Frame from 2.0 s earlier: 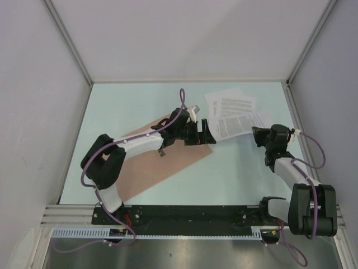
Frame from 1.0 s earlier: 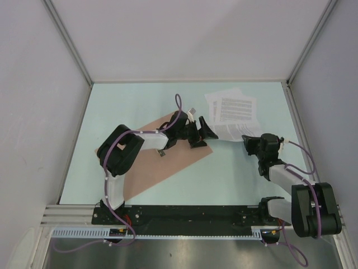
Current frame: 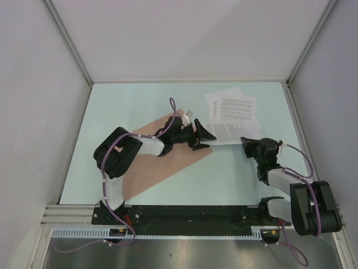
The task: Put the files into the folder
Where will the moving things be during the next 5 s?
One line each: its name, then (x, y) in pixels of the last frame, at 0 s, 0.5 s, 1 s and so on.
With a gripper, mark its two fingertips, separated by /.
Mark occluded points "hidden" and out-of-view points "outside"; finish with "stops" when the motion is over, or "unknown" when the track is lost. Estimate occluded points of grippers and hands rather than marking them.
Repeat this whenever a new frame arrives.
printed paper sheet: (230, 133) (222, 133) (206, 136) (199, 133) (198, 138) (196, 140) (192, 143) (187, 136) (184, 137) (182, 139) (181, 139)
robot's left gripper: (209, 145)/(216, 138) (202, 143)/(202, 143) (186, 142)/(186, 142) (178, 145)/(178, 145) (174, 147)/(174, 147) (170, 145)/(170, 145) (162, 140)/(163, 141) (135, 129)/(154, 129) (139, 135)/(156, 131) (140, 139)/(156, 135) (140, 141)/(156, 137)
robot's right gripper: (242, 138)/(242, 138) (226, 140)/(233, 152) (211, 137)/(224, 131) (204, 124)/(210, 110) (197, 125)/(200, 110) (196, 125)/(196, 116) (197, 124)/(197, 124) (196, 121)/(196, 121) (191, 124)/(191, 124) (184, 126)/(184, 126) (182, 125)/(182, 125)

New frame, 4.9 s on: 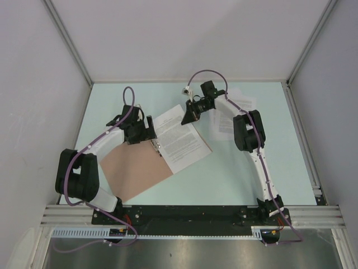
robot's left gripper: (140, 141)/(156, 137) (140, 141)/(156, 137) (141, 140)/(157, 136) (142, 140)/(157, 136) (144, 136)/(160, 131) (207, 118)/(220, 117) (230, 124)/(240, 120) (228, 127)/(236, 122) stops
robot's right gripper: (182, 124)/(182, 124) (181, 126)/(181, 126) (180, 124)/(180, 124) (180, 125)/(180, 125) (179, 122)/(187, 116) (245, 102)/(262, 108) (250, 118)/(265, 124) (243, 124)/(256, 130) (244, 125)/(259, 130) (241, 122)/(255, 128) (239, 121)/(252, 128)

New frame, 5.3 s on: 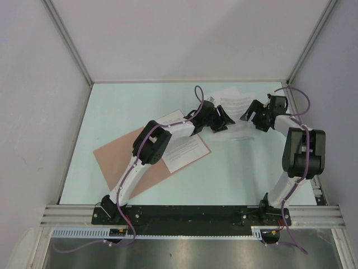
printed paper sheet: (236, 116) (236, 117) (236, 117) (228, 112) (213, 104) (199, 104) (190, 132) (180, 138) (178, 138) stops
robot's left gripper: (227, 128)/(235, 123) (227, 129)/(234, 124) (227, 129)/(234, 124) (227, 129)/(235, 124) (220, 121)/(232, 116) (147, 130)/(160, 124) (140, 144)/(154, 136) (141, 149)/(154, 140) stops
robot's right gripper: (241, 118)/(254, 126) (241, 117)/(254, 125) (242, 117)/(254, 125) (247, 123)/(251, 128) (250, 111)/(250, 111) (192, 108)/(192, 108) (204, 131)/(204, 131) (198, 138)/(198, 138) (194, 138)/(194, 138) (193, 138)/(193, 138) (190, 139)/(190, 139)

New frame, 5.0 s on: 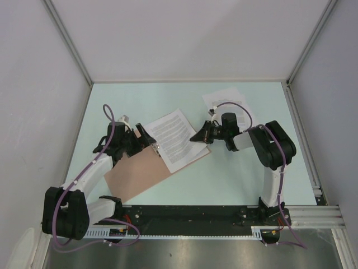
robot's left gripper: (141, 149)/(154, 141) (138, 144)/(149, 133) (143, 139)/(151, 130) (145, 135)/(153, 126) (150, 134)/(158, 125) (152, 139)/(162, 130) (143, 136)/(153, 125) (141, 141)/(152, 130) stops
robot's right gripper: (190, 139)/(190, 139) (199, 121)/(211, 122) (178, 147)/(178, 147) (176, 150)/(176, 150) (175, 150)/(175, 150) (172, 149)/(175, 149) (158, 140)/(164, 145) (155, 145)/(157, 148) stops

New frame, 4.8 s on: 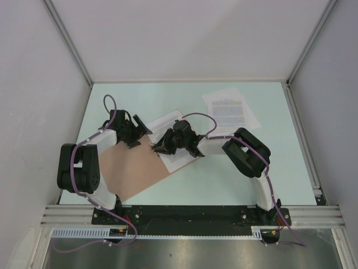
printed paper sheet: (177, 140) (177, 140) (176, 139) (175, 137) (172, 132) (172, 131) (173, 131) (175, 131) (176, 132) stops
printed paper sheet: (176, 140) (176, 140) (175, 139) (174, 137) (172, 132) (171, 131) (173, 131) (175, 131) (176, 132) stops
robot's left gripper: (140, 143)/(151, 133) (140, 143)/(151, 133) (140, 144)/(151, 134) (141, 150)/(152, 141) (141, 149)/(152, 140) (148, 155)/(156, 150) (153, 163)/(158, 161) (151, 162)/(155, 160) (153, 162)/(156, 160) (154, 162)/(157, 161) (144, 150)/(155, 145)
robot's right gripper: (153, 148)/(155, 150) (153, 146)/(156, 148) (155, 148)/(155, 148) (158, 150)/(158, 150) (162, 149)/(162, 149) (163, 148)/(163, 148) (164, 148)/(164, 148) (166, 148)/(166, 148) (164, 149)/(164, 149) (161, 149)/(166, 151) (214, 119)/(228, 124)

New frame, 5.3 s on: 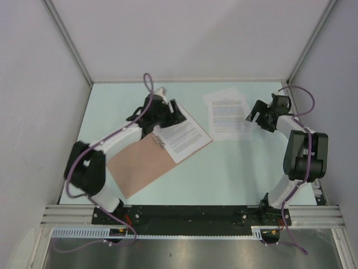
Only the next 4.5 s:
printed sheet with bluish text: (229, 119) (229, 119) (229, 119) (228, 117) (226, 116) (228, 116) (230, 116) (224, 113) (177, 107) (150, 125)
robot's left gripper: (174, 122)/(186, 119) (218, 122)/(226, 120) (216, 126)/(223, 123) (217, 126)/(224, 122) (218, 126)/(224, 122) (217, 126)/(223, 123) (217, 126)/(223, 123) (204, 121)/(216, 118) (122, 152)/(136, 141) (121, 174)/(132, 158)
robot's right gripper: (247, 119)/(261, 126) (245, 120)/(256, 125) (241, 115)/(252, 119) (238, 114)/(247, 118) (233, 114)/(238, 122) (234, 108)/(235, 116) (237, 114)/(238, 116) (243, 108)/(243, 108) (166, 111)/(166, 111) (151, 128)/(151, 128)

